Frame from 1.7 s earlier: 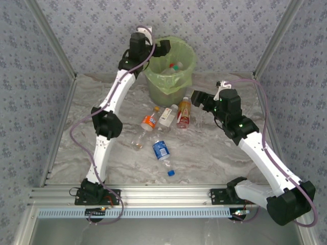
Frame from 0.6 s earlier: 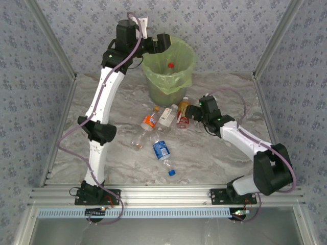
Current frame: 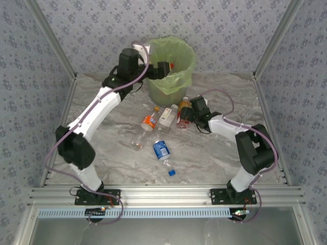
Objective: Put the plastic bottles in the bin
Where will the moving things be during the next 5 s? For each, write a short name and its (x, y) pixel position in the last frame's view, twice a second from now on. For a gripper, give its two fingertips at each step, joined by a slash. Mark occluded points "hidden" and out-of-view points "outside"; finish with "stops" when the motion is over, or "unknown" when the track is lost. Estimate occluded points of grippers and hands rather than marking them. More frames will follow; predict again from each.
red and gold label tea bottle: (183, 113) (186, 116) (189, 118) (192, 121) (192, 121) (194, 119) (198, 114) (201, 108) (202, 96) (197, 75) (184, 57)
robot's left gripper: (151, 61)/(168, 62) (124, 74)/(142, 71) (113, 81)/(130, 76) (104, 89)/(121, 82) (99, 100)/(115, 91) (97, 106)/(112, 96) (96, 107)/(111, 97) (97, 109)/(112, 98) (95, 111)/(110, 101) (94, 115)/(108, 104) (95, 118)/(109, 106)
robot's right gripper: (184, 111)/(199, 115) (180, 110)/(194, 114) (186, 120)/(198, 122) (184, 117)/(199, 118) (185, 117)/(199, 118) (188, 118)/(199, 118) (192, 118)/(202, 119) (195, 104)/(207, 105) (198, 93)/(209, 94) (190, 66)/(203, 66) (174, 52)/(187, 48)

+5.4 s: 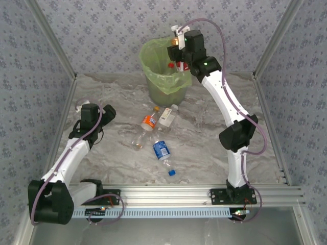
red and gold label tea bottle: (180, 51) (179, 50) (176, 56) (172, 68) stops
orange label soda bottle: (146, 128) (146, 128) (146, 128) (146, 128) (146, 128) (146, 128) (146, 128) (144, 127) (141, 125) (140, 126) (138, 124)
robot's left gripper: (95, 118)/(109, 107) (95, 119)/(109, 107) (96, 119)/(110, 108) (102, 120)/(116, 110) (109, 121)/(123, 113) (118, 119)/(133, 112) (128, 123)/(145, 122) (135, 126)/(151, 127) (132, 126)/(148, 127) (133, 129)/(148, 129) (132, 128)/(145, 128)
robot's right gripper: (172, 45)/(184, 42) (172, 40)/(184, 36) (164, 46)/(179, 38) (165, 47)/(183, 37) (172, 65)/(192, 57) (183, 81)/(203, 79) (202, 88)/(221, 92) (207, 88)/(225, 94) stops

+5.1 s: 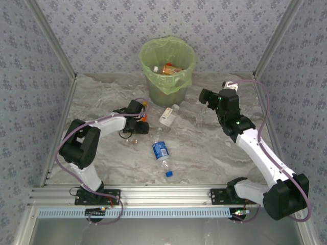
orange label soda bottle: (137, 124) (137, 124) (134, 116) (132, 109) (125, 99) (121, 82) (130, 60) (142, 41) (151, 30) (154, 37) (158, 44)
robot's left gripper: (132, 127)/(145, 128) (133, 127)/(144, 127) (132, 124)/(143, 124) (129, 116)/(140, 116) (121, 105)/(132, 103) (118, 92)/(130, 90) (130, 66)/(142, 67) (139, 45)/(151, 45) (153, 32)/(164, 32) (154, 37)/(166, 39) (151, 44)/(164, 44)
robot's right gripper: (206, 89)/(224, 95) (203, 90)/(222, 95) (201, 90)/(220, 94) (198, 89)/(217, 92) (194, 89)/(213, 90) (189, 92)/(208, 89) (189, 95)/(208, 90) (193, 95)/(213, 91) (199, 94)/(220, 92) (200, 94)/(221, 93) (201, 95)/(222, 94)

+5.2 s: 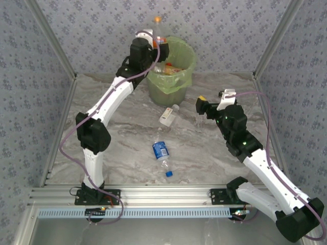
orange label soda bottle: (159, 47) (166, 53) (172, 59) stops
blue label water bottle: (161, 154) (161, 154) (161, 154) (161, 154) (161, 154) (161, 154) (161, 154) (158, 153) (154, 151) (151, 149) (143, 136)
robot's left gripper: (149, 43)/(165, 42) (146, 42)/(165, 37) (144, 52)/(162, 48) (137, 84)/(154, 78) (144, 129)/(162, 125) (151, 148)/(168, 146) (153, 148)/(169, 146) (153, 147)/(164, 146) (153, 145)/(162, 144) (148, 141)/(156, 140) (138, 128)/(146, 126)
robot's right gripper: (201, 95)/(222, 95) (202, 96)/(223, 96) (197, 99)/(217, 99) (198, 101)/(216, 104) (197, 103)/(215, 105) (199, 105)/(217, 108) (199, 105)/(217, 108) (199, 105)/(217, 108) (198, 106)/(217, 108) (191, 105)/(209, 105) (182, 108)/(200, 105)

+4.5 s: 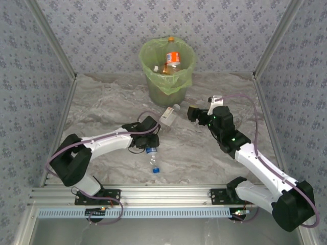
blue label water bottle: (151, 149) (143, 136) (134, 127) (128, 114) (132, 95) (143, 74) (154, 52) (157, 45) (154, 48) (153, 53) (154, 53)
robot's left gripper: (148, 141)/(156, 140) (138, 129)/(146, 127) (130, 118)/(137, 117) (120, 106)/(128, 104) (126, 87)/(134, 85) (141, 60)/(148, 59) (150, 36)/(157, 35) (153, 19)/(161, 19) (152, 38)/(160, 39) (149, 45)/(157, 48) (145, 37)/(163, 42)
robot's right gripper: (191, 105)/(209, 105) (182, 108)/(200, 105) (179, 108)/(197, 103) (179, 107)/(196, 102) (175, 105)/(193, 100) (177, 105)/(194, 101) (181, 105)/(200, 102) (184, 105)/(202, 101) (187, 106)/(206, 102) stops

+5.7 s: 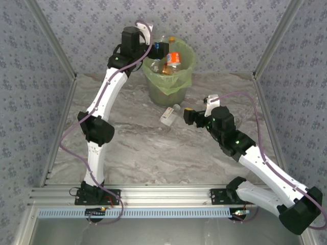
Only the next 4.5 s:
clear bottle with white label: (168, 118) (168, 118) (168, 118) (168, 118) (168, 118) (168, 118) (169, 117) (171, 118) (174, 119) (172, 107)
robot's left gripper: (150, 39)/(168, 42) (156, 57)/(174, 61) (130, 79)/(149, 80) (103, 99)/(121, 92) (101, 103)/(119, 95) (103, 105)/(121, 98) (102, 106)/(120, 98) (101, 107)/(119, 98) (98, 108)/(115, 100) (97, 109)/(114, 101)
robot's right gripper: (187, 107)/(206, 105) (187, 107)/(205, 110) (168, 115)/(185, 121) (157, 116)/(174, 122) (167, 128)/(183, 131) (167, 121)/(182, 121) (166, 120)/(180, 118) (167, 124)/(178, 121) (169, 122)/(180, 119) (164, 108)/(176, 105)

